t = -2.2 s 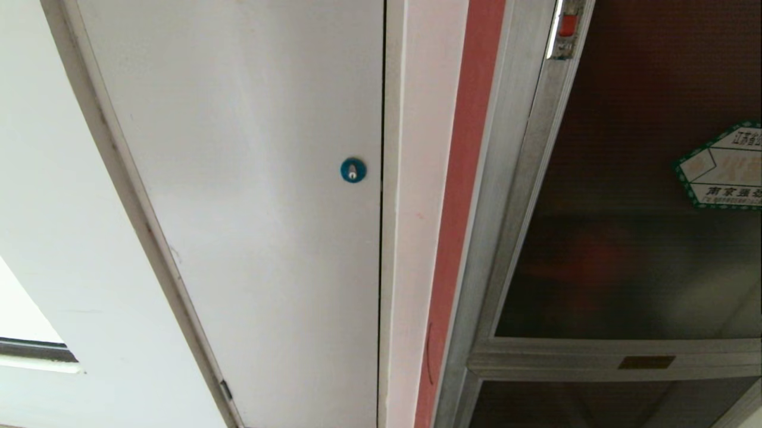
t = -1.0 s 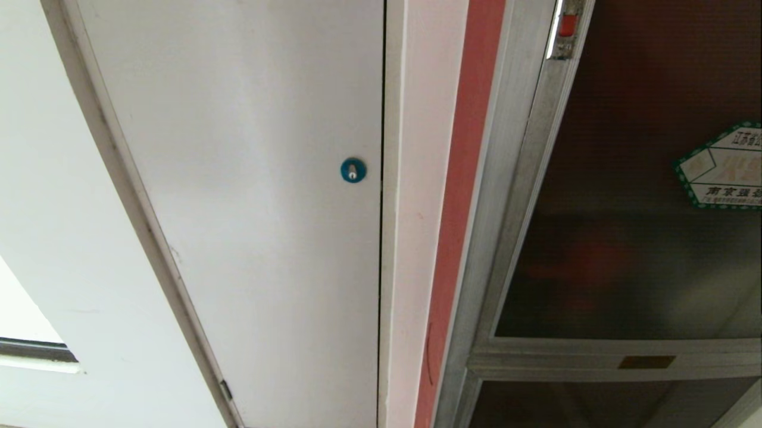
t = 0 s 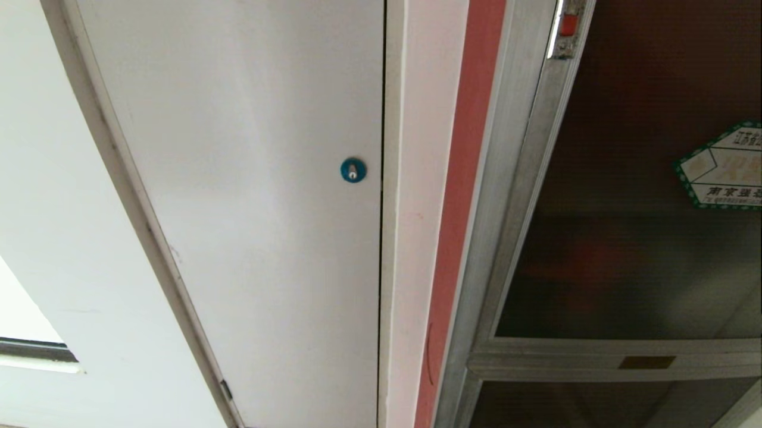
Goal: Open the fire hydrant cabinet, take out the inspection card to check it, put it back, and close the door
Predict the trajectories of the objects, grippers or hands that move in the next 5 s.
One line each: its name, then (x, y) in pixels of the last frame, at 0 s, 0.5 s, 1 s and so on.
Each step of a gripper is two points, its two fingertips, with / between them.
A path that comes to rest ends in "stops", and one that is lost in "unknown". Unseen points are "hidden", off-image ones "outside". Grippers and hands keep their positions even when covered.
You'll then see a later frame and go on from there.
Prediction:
right gripper: outside outside (650, 11)/(646, 26) (606, 4)/(604, 18) (579, 11)/(577, 24) (571, 12)/(569, 25) (568, 13)/(566, 26) (570, 18)/(569, 31) (571, 16)/(570, 29) (570, 18)/(569, 30) (570, 26)/(569, 38)

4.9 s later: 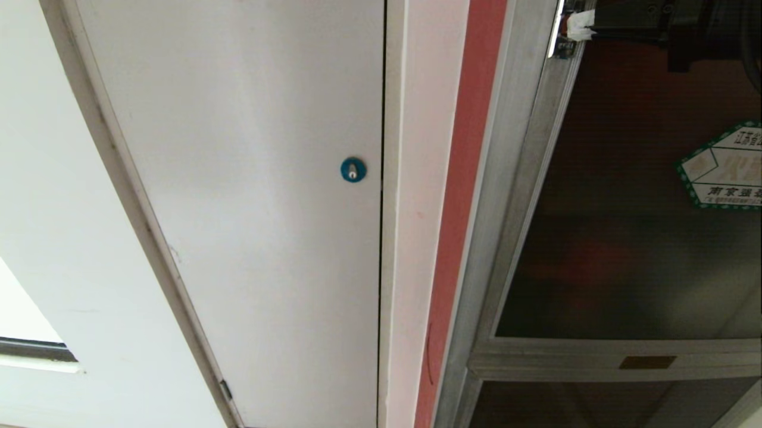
right gripper: (569, 21)/(568, 33) (576, 41)/(574, 53) (617, 63)/(614, 78) (617, 67)/(615, 82) (619, 42)/(620, 47) (614, 15)/(627, 11) (583, 5)/(628, 0) (551, 0)/(599, 0) (533, 0)/(580, 0) (539, 0)/(578, 0) (552, 0)/(576, 0)

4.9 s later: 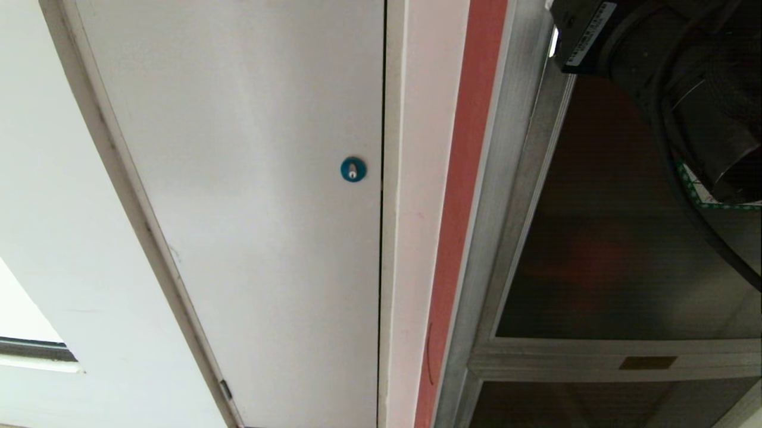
metal-framed cabinet door: (638, 184) (638, 184) (642, 188) (647, 193) (652, 198) stops
right gripper: (550, 0)/(577, 0) (557, 2)/(574, 0) (566, 2)/(579, 0) (576, 1)/(590, 0) (586, 0)/(600, 0) (589, 0)/(613, 0) (591, 0)/(627, 0) (582, 20)/(643, 20) (629, 70)/(699, 68) (733, 119)/(752, 118) outside

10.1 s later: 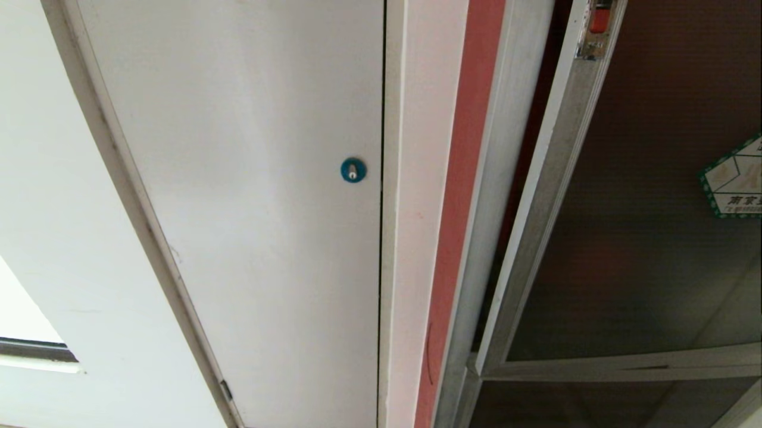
left gripper: outside outside outside outside outside outside outside (53, 381)/(49, 376) (131, 317)/(129, 311) (243, 249)/(242, 243) (317, 217)/(317, 212)

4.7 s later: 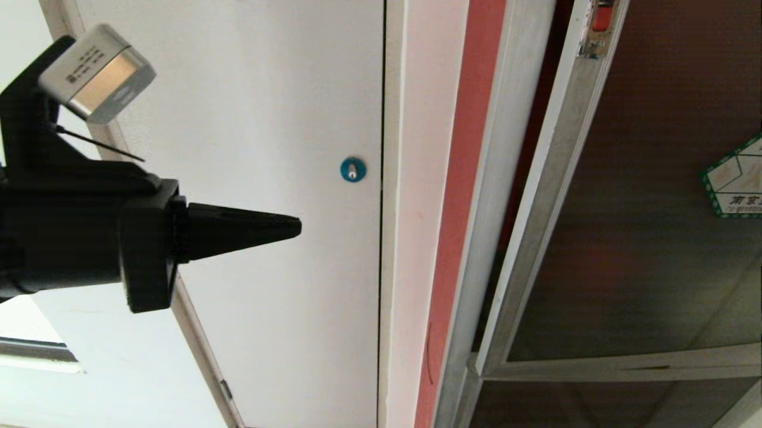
metal-framed cabinet door: (650, 200) (650, 200) (650, 200) (650, 200) (650, 200) (650, 200) (650, 200) (650, 200) (650, 200) (660, 218) (674, 242)
left gripper: (299, 228)/(299, 224) (332, 207)/(332, 202) (369, 174)/(369, 170) (434, 183)/(432, 179) (502, 199)/(500, 194) (519, 195)/(516, 190) (518, 197)/(516, 193) (523, 198)/(520, 193) (524, 199)/(521, 195) (548, 217)/(545, 212) (582, 239)/(578, 235)

